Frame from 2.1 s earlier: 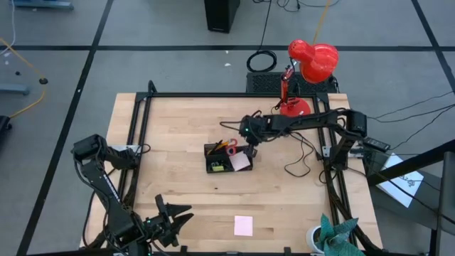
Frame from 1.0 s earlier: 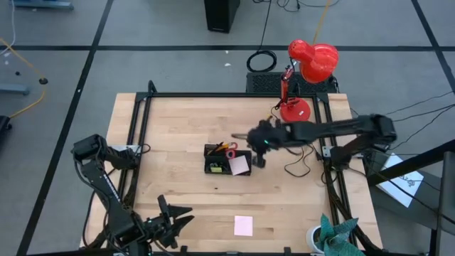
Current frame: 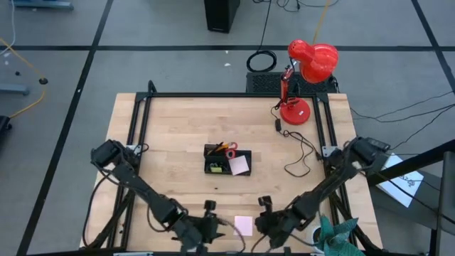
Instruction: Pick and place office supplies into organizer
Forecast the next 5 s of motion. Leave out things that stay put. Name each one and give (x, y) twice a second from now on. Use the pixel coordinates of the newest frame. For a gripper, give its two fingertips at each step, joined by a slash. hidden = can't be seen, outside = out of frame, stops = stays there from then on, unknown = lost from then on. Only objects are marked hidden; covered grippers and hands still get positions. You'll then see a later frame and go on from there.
pink sticky note pad: (243, 225) (243, 225) (231, 215) (230, 212) (229, 209) (228, 206) stops
robot's left gripper: (227, 226)/(225, 235) (234, 218)/(233, 227) (227, 219)/(226, 227) (218, 221)/(216, 229) (222, 228)/(221, 236) (225, 216)/(224, 224) (224, 214)/(222, 221) (224, 210)/(220, 215) (225, 203)/(221, 208) (225, 203)/(223, 206) (223, 204)/(223, 204)
robot's right gripper: (255, 225)/(255, 225) (253, 235)/(253, 235) (240, 220)/(240, 220) (232, 207)/(232, 207) (229, 200)/(229, 200) (237, 206)/(237, 206) (234, 207)/(234, 207) (235, 194)/(235, 194) (236, 199)/(236, 199) (236, 205)/(236, 205) (237, 198)/(237, 198)

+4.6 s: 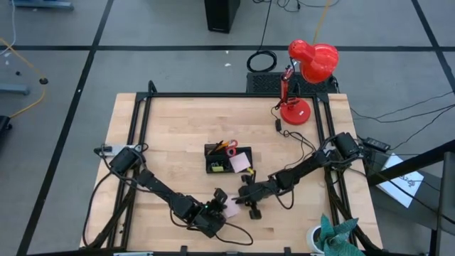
pink sticky note pad: (230, 207) (228, 203) (227, 201) (229, 199) (231, 194) (234, 189) (235, 185) (235, 182) (237, 176) (235, 178) (239, 176)
robot's left gripper: (224, 206)/(223, 207) (223, 204)/(223, 204) (223, 200)/(223, 200) (224, 202)/(224, 202) (225, 203)/(225, 203) (231, 191)/(231, 191) (234, 183)/(234, 183) (231, 182)/(231, 182) (233, 176)/(233, 176) (233, 177)/(233, 177) (222, 178)/(222, 180)
robot's right gripper: (236, 204)/(236, 204) (240, 191)/(240, 191) (246, 152)/(246, 152) (246, 141)/(246, 141) (247, 149)/(247, 149) (246, 151)/(246, 151) (250, 157)/(250, 157) (249, 179)/(249, 171) (240, 189)/(241, 179) (236, 181)/(236, 179) (240, 177)/(240, 177)

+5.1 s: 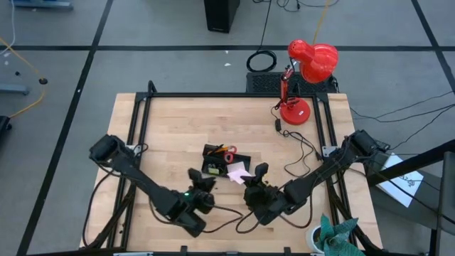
pink sticky note pad: (240, 176) (237, 172) (236, 164) (237, 162) (237, 161) (237, 164) (237, 164) (238, 166) stops
robot's left gripper: (217, 177)/(218, 181) (197, 181)/(198, 185) (187, 187)/(188, 191) (184, 191)/(185, 196) (184, 191)/(186, 196) (185, 191)/(186, 196) (184, 191)/(185, 196) (184, 190)/(186, 194) (176, 168)/(178, 173) (171, 150)/(171, 150) (178, 158)/(178, 158)
robot's right gripper: (241, 177)/(241, 177) (241, 175)/(241, 175) (237, 167)/(237, 167) (239, 166)/(239, 166) (237, 164)/(237, 164) (236, 170)/(237, 169) (235, 174)/(237, 167) (233, 175)/(235, 168) (230, 188)/(230, 188) (230, 195)/(230, 195) (237, 184)/(237, 184)

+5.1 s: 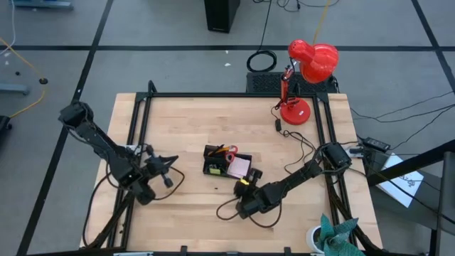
robot's left gripper: (179, 157)/(179, 157) (180, 155)/(180, 156) (188, 181)/(188, 182) (200, 189)/(200, 189) (200, 163)/(200, 163) (207, 157)/(207, 157) (190, 153)/(190, 153) (178, 152)/(178, 152) (181, 154)/(181, 154) (181, 161)/(181, 161) (182, 160)/(182, 161)
robot's right gripper: (239, 183)/(239, 183) (244, 173)/(244, 173) (236, 192)/(236, 192) (238, 200)/(238, 200) (254, 171)/(254, 171) (261, 165)/(261, 165) (269, 159)/(269, 159) (274, 157)/(274, 157) stops

